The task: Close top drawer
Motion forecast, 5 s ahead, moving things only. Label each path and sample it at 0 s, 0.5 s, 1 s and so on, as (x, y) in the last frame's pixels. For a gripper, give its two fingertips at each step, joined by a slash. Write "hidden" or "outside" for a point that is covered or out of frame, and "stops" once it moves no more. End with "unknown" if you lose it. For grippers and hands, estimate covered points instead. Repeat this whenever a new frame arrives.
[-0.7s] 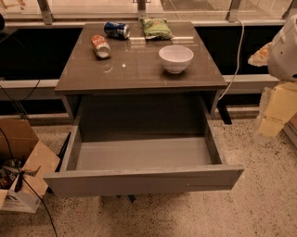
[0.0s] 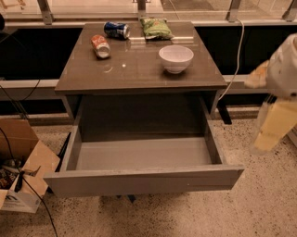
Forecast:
gray top drawer: (143, 144) (143, 144) (143, 144) (143, 144) (143, 144) (143, 144) (143, 144) (143, 143) (143, 138) (143, 138) (143, 134)
robot gripper with yellow fingers: (246, 83)/(257, 151) (240, 109)/(247, 147) (235, 134)/(238, 144) (231, 155)/(234, 164) (229, 165)/(231, 174) (225, 172)/(228, 179) (218, 179)/(220, 187) (212, 180)/(215, 187) (209, 179)/(213, 185) (204, 172)/(207, 178) (196, 162)/(199, 168)

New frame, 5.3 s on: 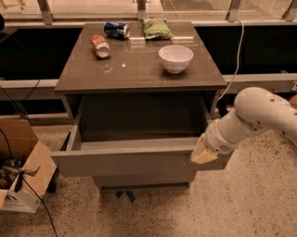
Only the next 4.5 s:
gray top drawer: (142, 131) (142, 126) (142, 119) (141, 111) (141, 111) (141, 109) (141, 107) (141, 107) (141, 107) (141, 104)
robot gripper with yellow fingers: (191, 156)/(194, 162) (188, 150)/(190, 154) (186, 143)/(188, 148) (184, 134)/(186, 139) (183, 135)/(185, 139) (184, 131)/(186, 136) (183, 130)/(185, 135) (182, 129)/(184, 137) (182, 126)/(182, 143) (184, 119)/(186, 155)

